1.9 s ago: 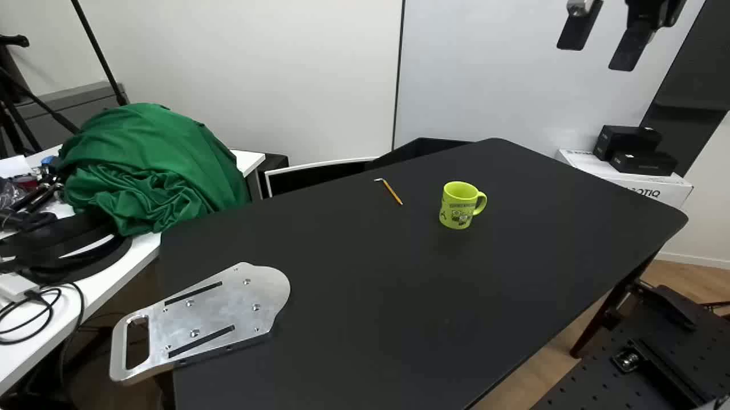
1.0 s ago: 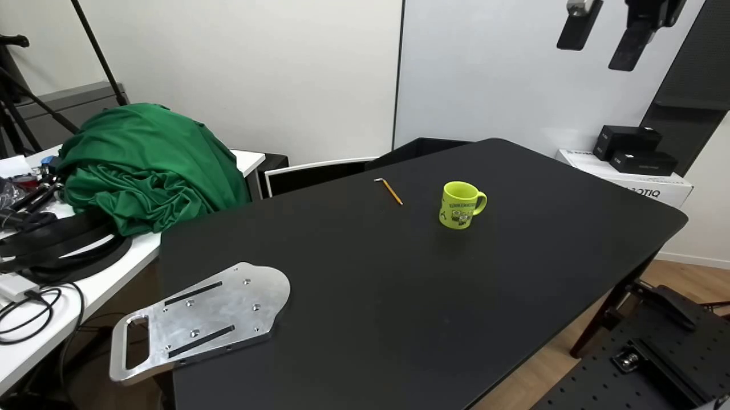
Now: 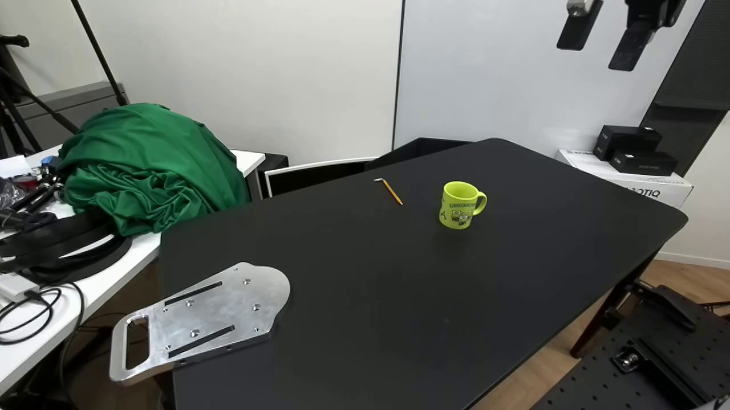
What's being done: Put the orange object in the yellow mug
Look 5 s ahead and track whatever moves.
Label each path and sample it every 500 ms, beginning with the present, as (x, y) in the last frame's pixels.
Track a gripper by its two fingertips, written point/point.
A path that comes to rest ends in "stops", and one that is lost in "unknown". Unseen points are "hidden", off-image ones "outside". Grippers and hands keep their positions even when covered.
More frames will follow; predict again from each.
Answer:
gripper: (617, 66)/(570, 46) (593, 57)/(548, 38) (516, 20)/(475, 3) outside outside (447, 16)/(407, 5) (424, 49)/(389, 44) (436, 94)/(404, 93) (433, 96)/(401, 95) (412, 113)/(381, 114) (400, 136)/(371, 136)

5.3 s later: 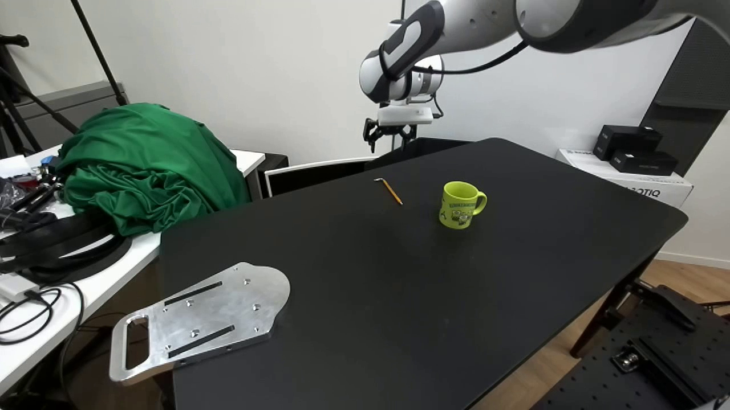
orange hex key: (391, 191) (391, 191) (391, 191) (391, 191) (391, 191) (391, 191) (391, 191) (392, 190) (394, 181) (408, 169) (443, 149)
gripper: (401, 150)/(374, 151) (401, 173)/(374, 176) (408, 188)/(382, 192) (400, 188)/(388, 190) (403, 185)/(390, 186) (404, 187)/(386, 190) (401, 190)/(388, 191) (402, 192)/(386, 194) (396, 191)/(393, 192) (402, 164)/(400, 164) (437, 139)/(433, 139)

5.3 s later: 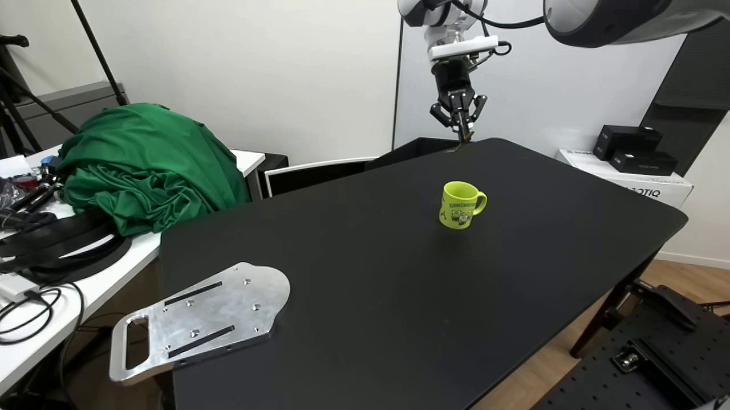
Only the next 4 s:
orange hex key: (462, 138) (459, 149) (455, 160) (455, 167) (461, 166) (467, 165) (471, 165) (470, 173) (468, 187)
gripper: (466, 141)/(463, 142) (482, 161)/(478, 161) (463, 167)/(459, 166) (456, 170)/(452, 169) (457, 163)/(453, 162) (469, 164)/(466, 163) (475, 166)/(472, 165) (474, 172)/(470, 172) (472, 185)/(468, 185)

